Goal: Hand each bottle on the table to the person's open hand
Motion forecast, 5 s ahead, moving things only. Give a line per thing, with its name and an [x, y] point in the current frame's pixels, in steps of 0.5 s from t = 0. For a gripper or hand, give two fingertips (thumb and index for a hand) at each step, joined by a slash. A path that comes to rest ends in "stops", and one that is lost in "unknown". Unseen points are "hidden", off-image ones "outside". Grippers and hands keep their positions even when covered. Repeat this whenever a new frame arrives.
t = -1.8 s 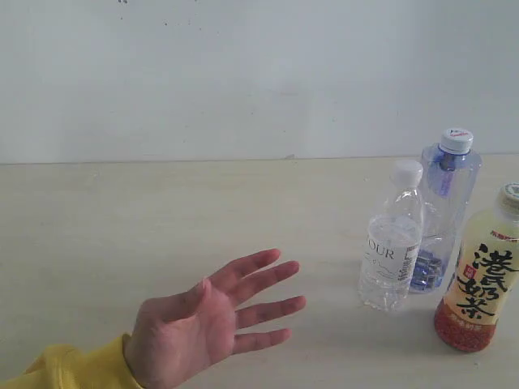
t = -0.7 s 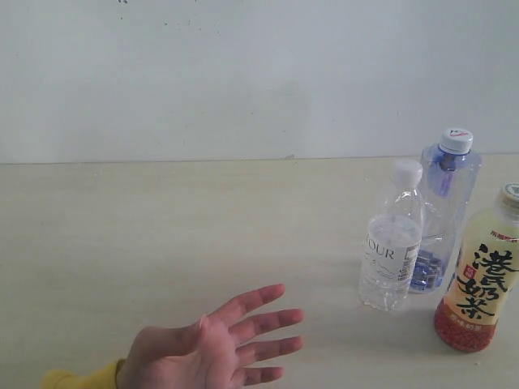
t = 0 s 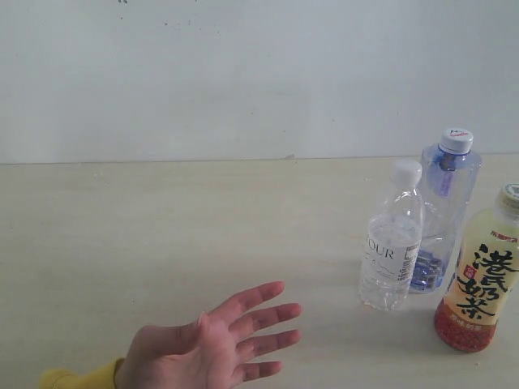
milk tea bottle with red base: [484, 270] [484, 270] [484, 270] [484, 270] [491, 275] [450, 297] [361, 270] [272, 242] [193, 216] hidden hidden
person's hand with yellow sleeve: [203, 315]/[282, 286] [224, 280]/[297, 258] [245, 245]/[311, 230] [247, 250]/[312, 232] [249, 252]/[312, 233] [252, 270]/[311, 232] [231, 264]/[267, 221] [210, 258]/[222, 211] [185, 254]/[176, 201] [180, 276]/[171, 203] [175, 297]/[165, 205]
robot's right gripper: outside outside [481, 194]/outside [467, 200]/outside [486, 193]/outside [439, 214]/[473, 201] [291, 202]/[323, 184] [256, 183]/[288, 167] [340, 120]/[417, 97] [490, 100]/outside [425, 131]/[492, 115]

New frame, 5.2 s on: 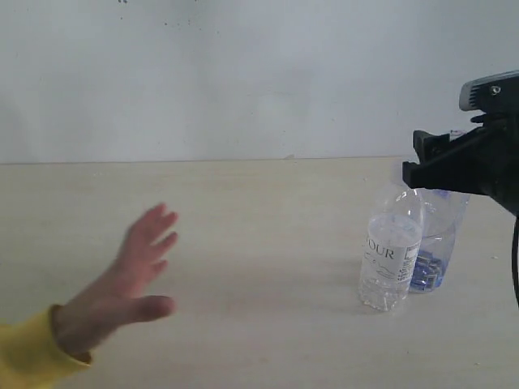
tall blue-tinted bottle: [440, 212] [440, 212] [454, 197] [493, 248] [442, 269] [331, 269] [206, 264] [99, 257] hidden hidden hidden
person's hand with yellow sleeve: [173, 306]/[163, 206] [322, 315]/[299, 215] [316, 318]/[298, 215] [316, 325]/[301, 212] [312, 330]/[293, 223] [305, 334]/[278, 243] [219, 323]/[207, 249] [108, 307]/[122, 246] outside [23, 317]/[58, 231] [349, 315]/[306, 213]
robot's right gripper: [418, 139]/[484, 126] [430, 145]/[478, 138] [450, 129]/[484, 122] outside [436, 203]/[480, 191] [258, 212]/[299, 181] [258, 164]/[349, 123] [438, 115]/outside [403, 173]/[473, 156] [378, 187]/[441, 172] [383, 172]/[441, 164]

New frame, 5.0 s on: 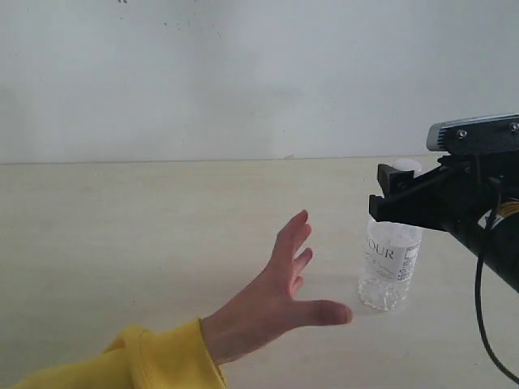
clear water bottle with white label: [392, 238] [375, 227] [311, 241] hidden hidden hidden hidden hidden hidden hidden hidden
person's hand with yellow sleeve: [349, 315]/[306, 213] [335, 304]/[303, 201] [328, 289]/[277, 211] outside outside outside outside outside outside outside outside
robot's right gripper: [383, 172]/[441, 164] [364, 156]/[395, 147] [279, 160]/[312, 146] [302, 134]/[368, 121] [497, 50]/[501, 50] outside outside outside stops

